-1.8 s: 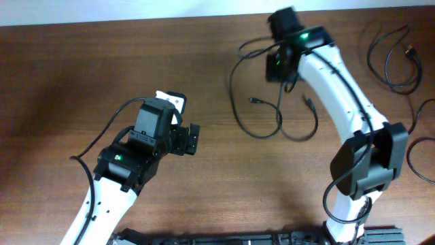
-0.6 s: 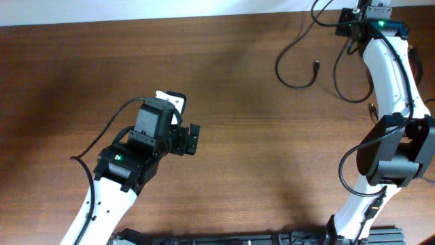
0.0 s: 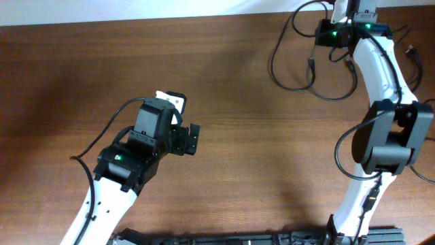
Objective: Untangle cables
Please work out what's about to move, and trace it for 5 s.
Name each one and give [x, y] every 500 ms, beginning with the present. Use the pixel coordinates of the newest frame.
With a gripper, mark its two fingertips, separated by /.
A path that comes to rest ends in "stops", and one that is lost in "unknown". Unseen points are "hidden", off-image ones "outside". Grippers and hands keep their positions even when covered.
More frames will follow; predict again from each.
robot's right gripper: [313, 34]/[321, 34] [302, 57]/[331, 61] [313, 70]/[347, 76] [311, 95]/[346, 98] [310, 133]/[345, 133] [311, 141]/[347, 141] [304, 139]/[337, 144] [307, 145]/[341, 145] [319, 169]/[358, 163] [322, 163]/[364, 152] [305, 143]/[342, 129]

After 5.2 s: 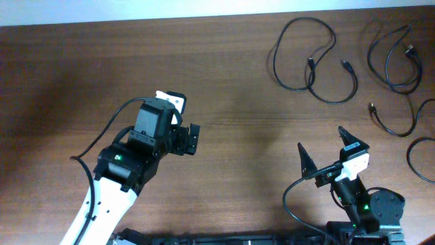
robot's right gripper: [300, 143]/[336, 128] [298, 141]/[334, 126] [296, 142]/[331, 127] [294, 145]/[327, 132] [296, 144]/[330, 131] [309, 138]/[345, 132] [315, 136]/[353, 134] [319, 135]/[355, 135] stops

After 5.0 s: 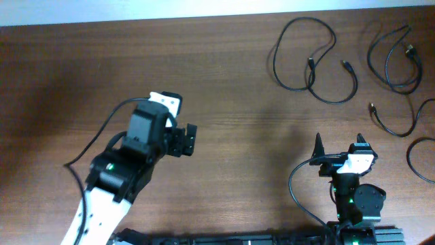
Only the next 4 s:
robot's left gripper: [156, 120]/[193, 128] [127, 152]/[164, 155] [120, 149]/[157, 152] [116, 141]/[153, 142] [118, 143]/[155, 145] stops

